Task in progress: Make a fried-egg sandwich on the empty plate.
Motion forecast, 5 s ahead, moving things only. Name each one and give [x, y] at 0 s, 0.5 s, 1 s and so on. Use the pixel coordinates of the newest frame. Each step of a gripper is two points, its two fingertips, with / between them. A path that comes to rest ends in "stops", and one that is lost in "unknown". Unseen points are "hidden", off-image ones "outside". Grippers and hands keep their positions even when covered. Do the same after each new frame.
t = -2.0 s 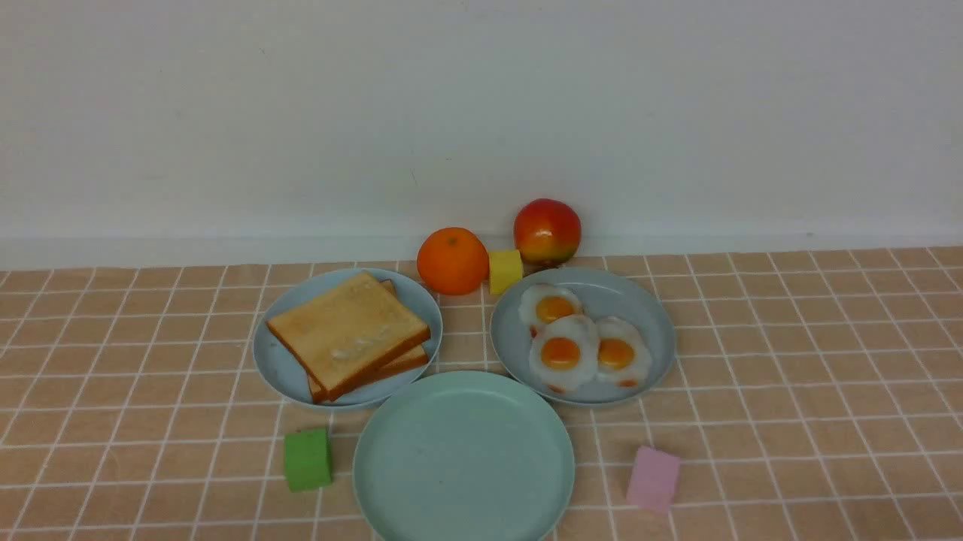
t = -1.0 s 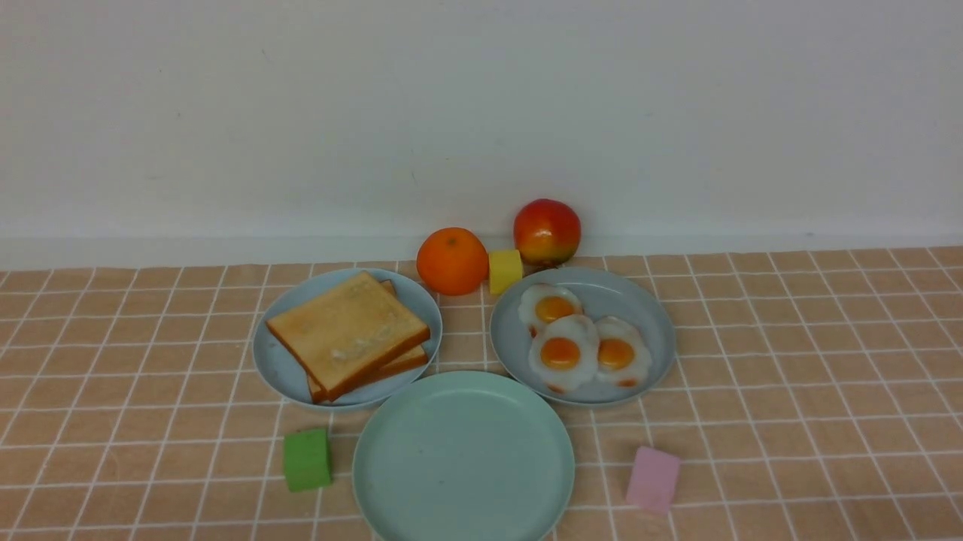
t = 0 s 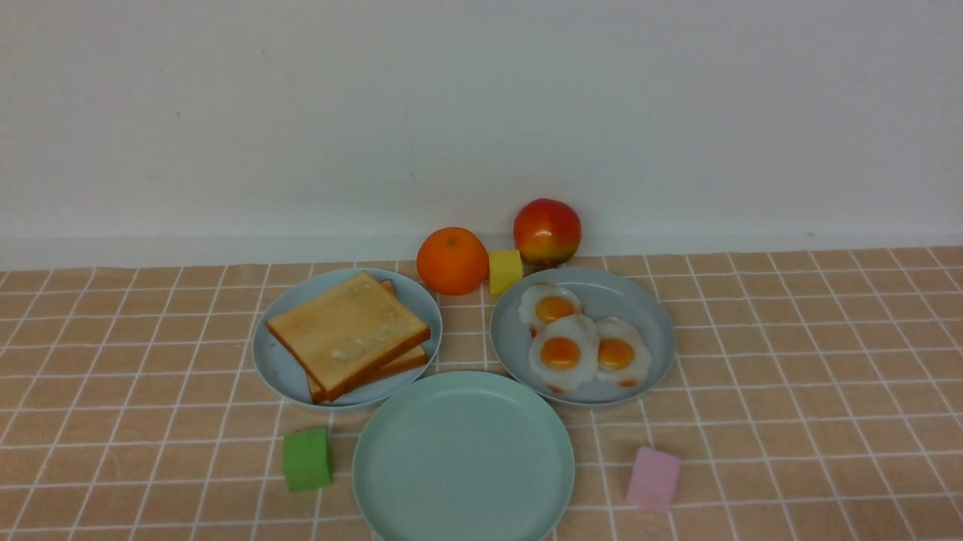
toast slice: [348, 332] [348, 332] [348, 332] [348, 332] [348, 332] [348, 332] [354, 327] [355, 326] [341, 276] [443, 396] [469, 445]
robot's left gripper: outside outside outside outside [176, 389]/[204, 365] [271, 350]/[293, 331] [285, 355]/[305, 336] [295, 341]/[298, 339] [278, 272]/[278, 272] [390, 377]/[391, 377] [411, 427]/[413, 426]
robot's right gripper: outside outside outside outside [912, 345]/[952, 355] [691, 449]/[716, 439] [691, 451]/[717, 441] [697, 473]/[722, 462] [706, 490]/[731, 476] stops

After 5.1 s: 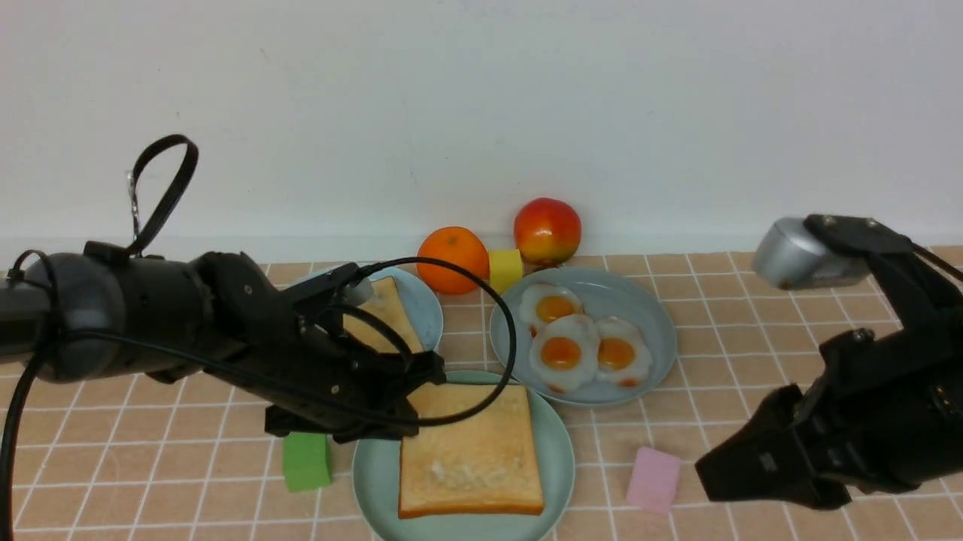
fried egg: [564, 353] [564, 353] [564, 353] [564, 353] [564, 353] [562, 352] [564, 322] [529, 361] [485, 420] [459, 455] [459, 455]
robot's left gripper: [410, 427]/[415, 426] [369, 400]/[417, 395] [326, 297]/[350, 300] [291, 403]/[291, 403] [293, 386]/[293, 386] [291, 383]/[291, 383] [190, 366]/[190, 366] [144, 389]/[146, 390] [164, 376]/[168, 376] [273, 336]/[281, 335] [284, 306]/[313, 297]
robot's right gripper: [704, 482]/[730, 472] [724, 382]/[771, 372] [672, 300]/[716, 305] [591, 294]/[626, 301] [574, 325]/[601, 332] [578, 330]/[592, 334] [600, 282]/[607, 285] [463, 383]/[471, 384] [478, 401]/[507, 397] [585, 236]/[624, 217] [740, 373]/[740, 373]

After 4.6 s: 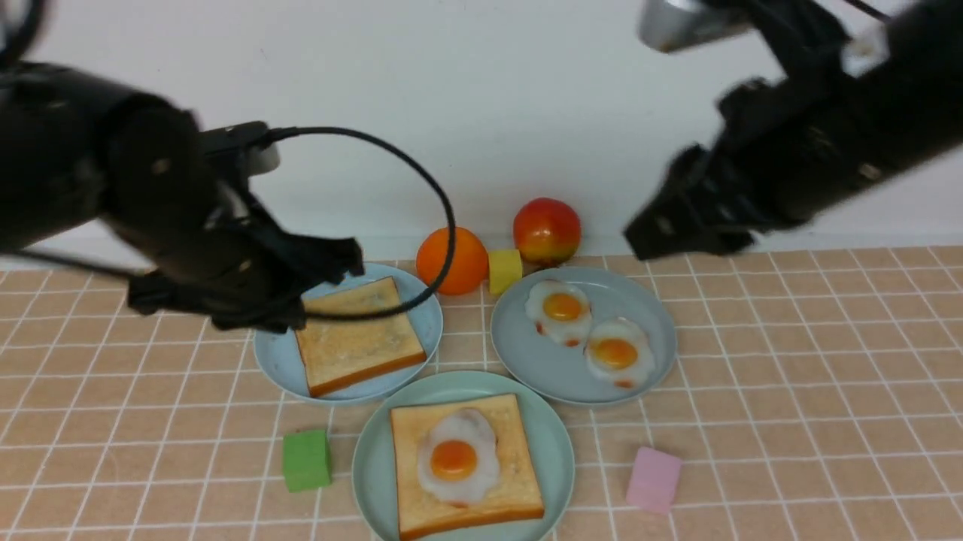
toast slice: [357, 335] [357, 335] [357, 335] [388, 364] [425, 397] [462, 430] [466, 438] stops
robot's left gripper: [286, 318]/[299, 316] [280, 332]/[310, 319] [307, 369]/[334, 356] [309, 340]/[311, 340] [420, 402]/[422, 402] [413, 465]/[417, 463] [389, 442]/[428, 433] [314, 400]/[330, 398] outside outside outside
robot's right gripper: [633, 243]/[656, 230] [743, 401]/[744, 401] [732, 415]/[732, 415] [733, 430]/[734, 428] [732, 431]/[734, 428] [731, 426]/[734, 421] [751, 421]/[756, 413] [889, 458]/[897, 447] outside stops

